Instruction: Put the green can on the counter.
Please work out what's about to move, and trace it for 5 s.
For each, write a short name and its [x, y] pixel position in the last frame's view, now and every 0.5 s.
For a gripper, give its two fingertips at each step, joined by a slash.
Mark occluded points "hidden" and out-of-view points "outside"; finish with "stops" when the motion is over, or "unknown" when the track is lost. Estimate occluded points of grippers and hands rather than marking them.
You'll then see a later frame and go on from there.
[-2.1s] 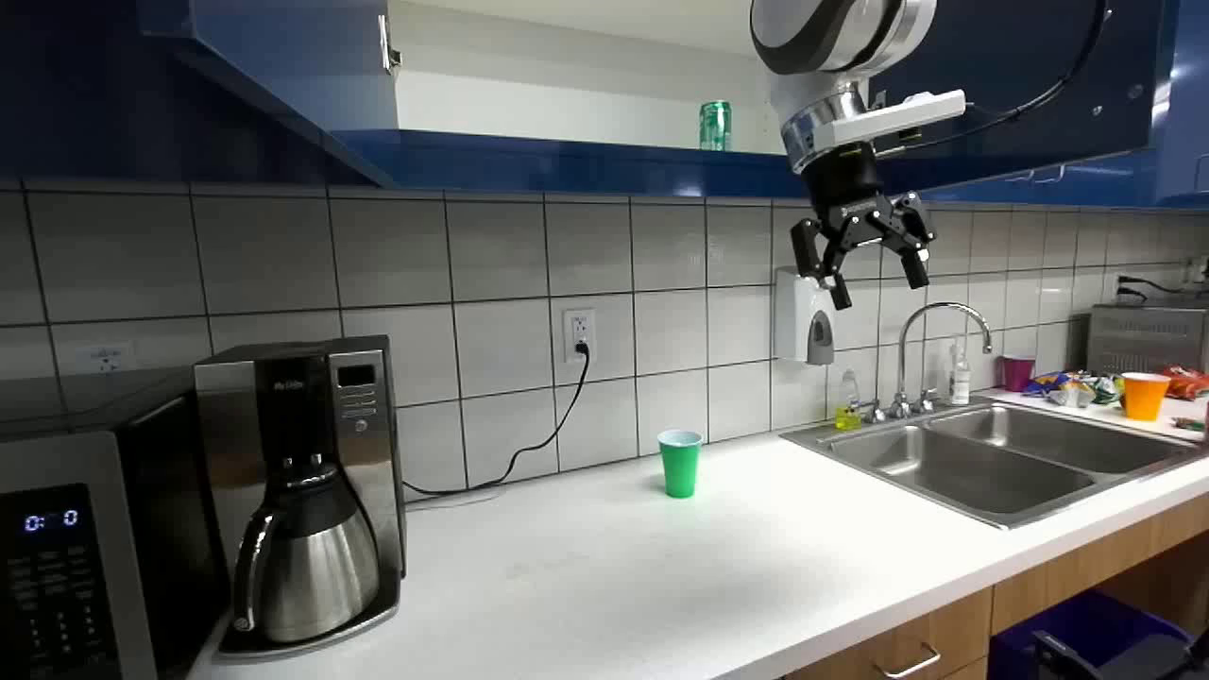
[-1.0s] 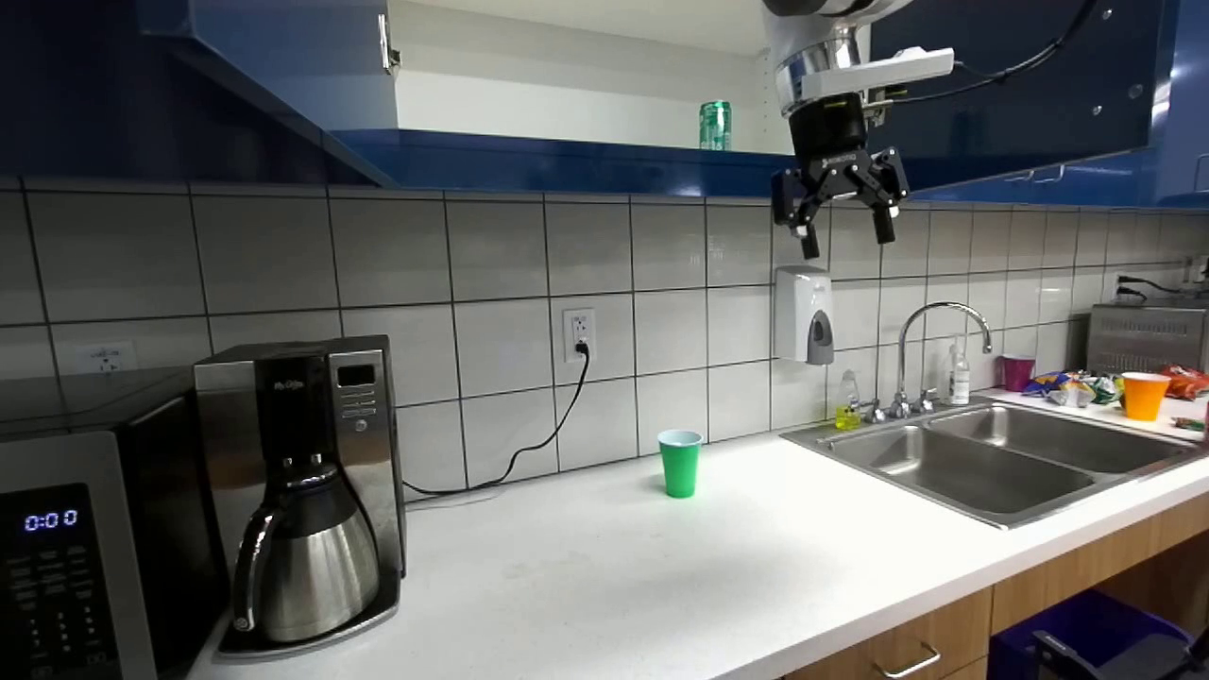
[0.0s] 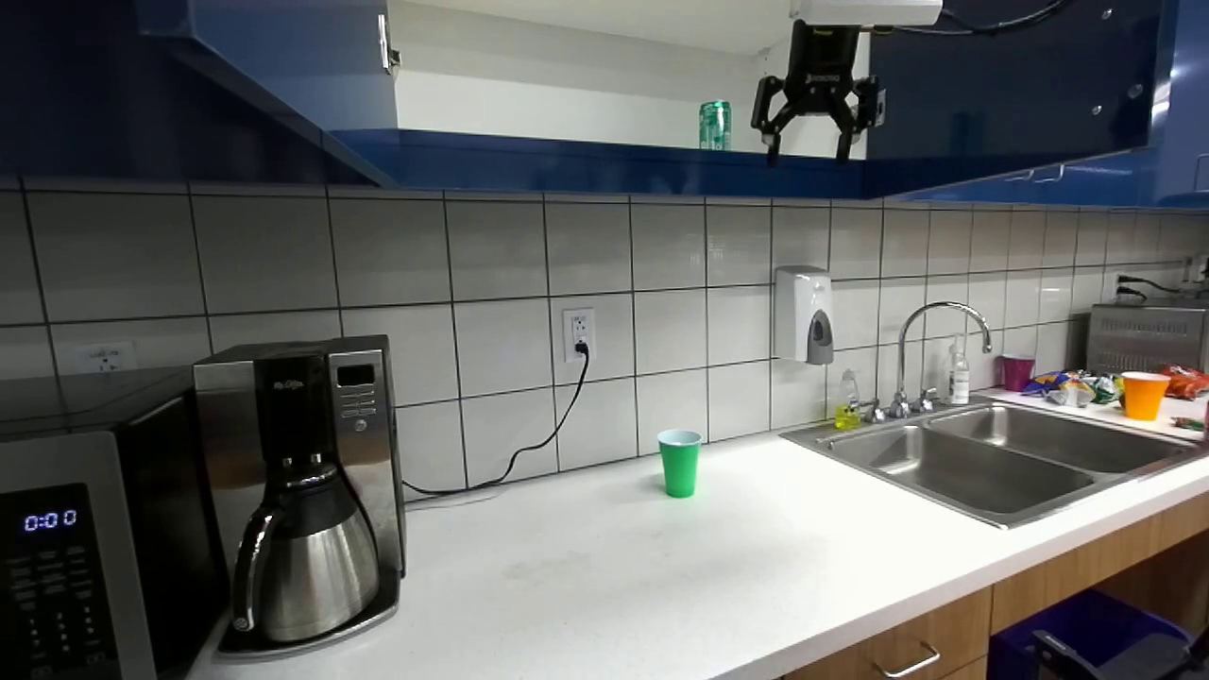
gripper: [838, 164]/[776, 166] [816, 133]/[756, 133] [793, 126]/[737, 125] [766, 135]/[714, 133] [746, 141]/[696, 139] [737, 136]/[689, 134] [735, 140]/[688, 139] [739, 137]/[693, 137] [738, 139]/[692, 138] [727, 148]/[693, 148] [720, 149]/[689, 149]

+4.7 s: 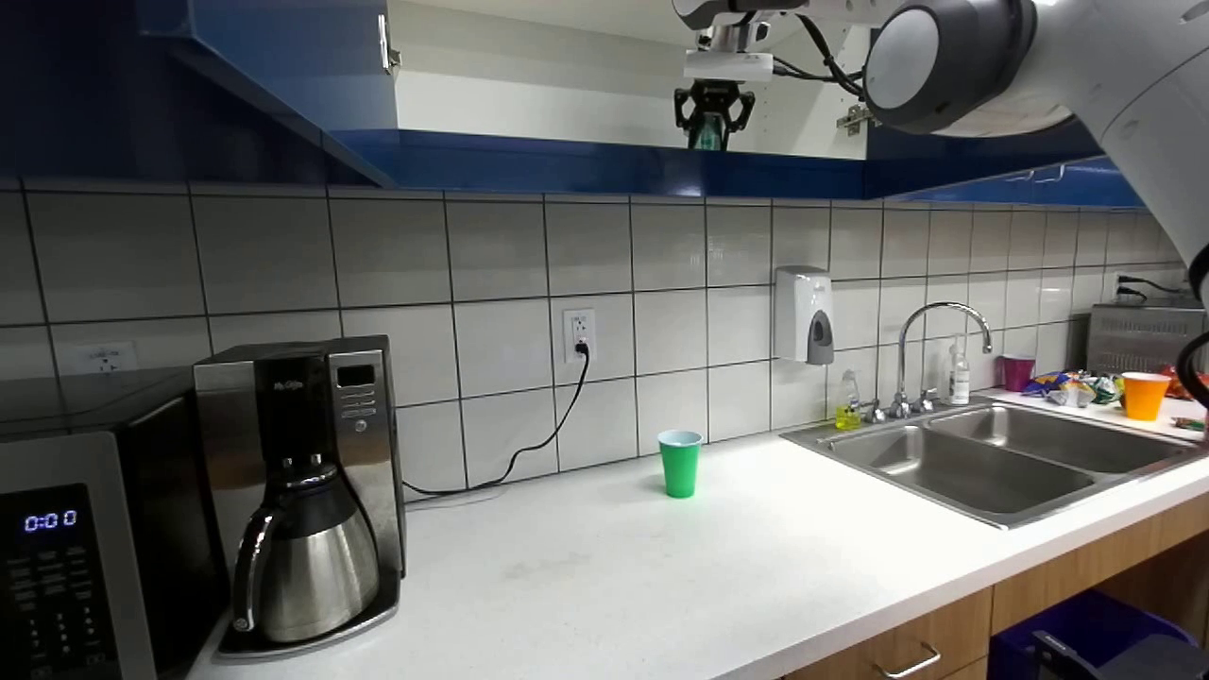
green can: [708, 130] [703, 128] [699, 120] [701, 106] [707, 85] [707, 69] [709, 75] [719, 105] [732, 147] [747, 198] [752, 259]
gripper: [723, 149]/[693, 149] [716, 149]/[685, 148] [712, 139]/[681, 138] [718, 117]/[685, 116] [725, 97]/[691, 96] [728, 77]/[692, 75] [722, 88]/[685, 87] [734, 123]/[696, 123] [754, 147]/[713, 148] [767, 206]/[725, 206] [775, 275]/[733, 275]

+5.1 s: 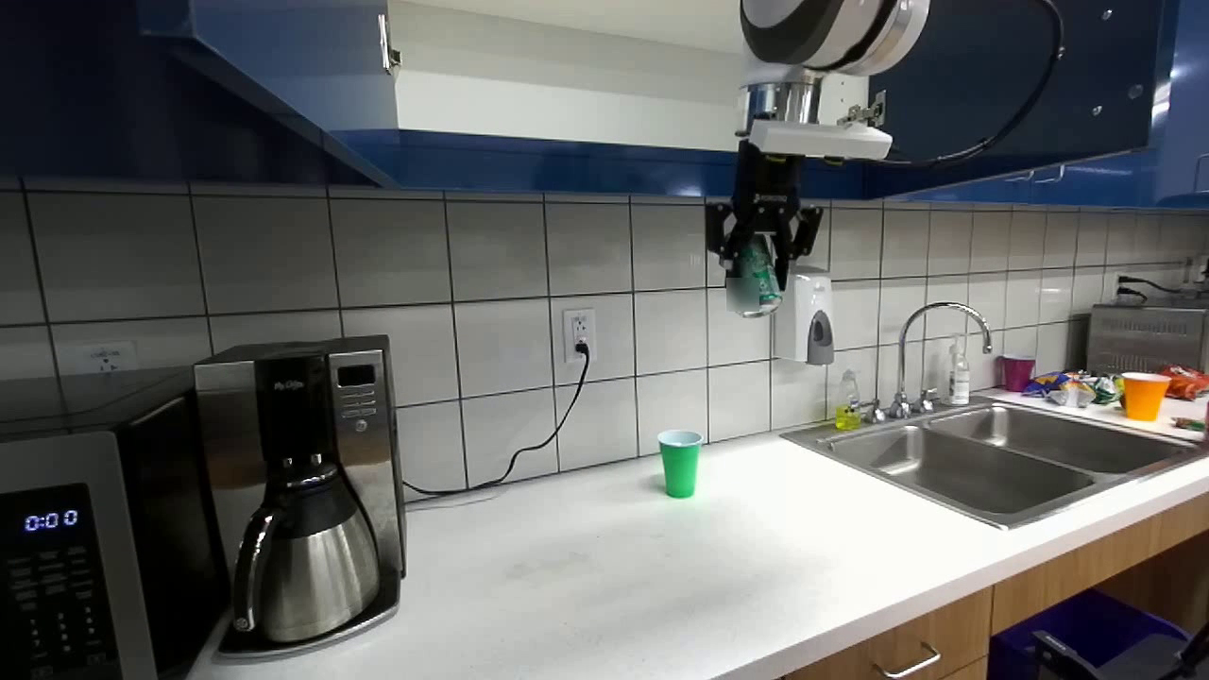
green can: [752, 276] [750, 343] [746, 402] [741, 461] [738, 467] [738, 470] [734, 476] [724, 483] [712, 492] [704, 498] [700, 505]
gripper: [775, 289]/[734, 290] [771, 354]/[732, 356] [768, 426]/[732, 429] [759, 475]/[725, 478] [755, 479]/[721, 482] [755, 479]/[721, 482] [753, 487]/[720, 490] [744, 497]/[711, 500] [728, 501]/[697, 504] [721, 508]/[691, 512] [715, 512]/[685, 517]

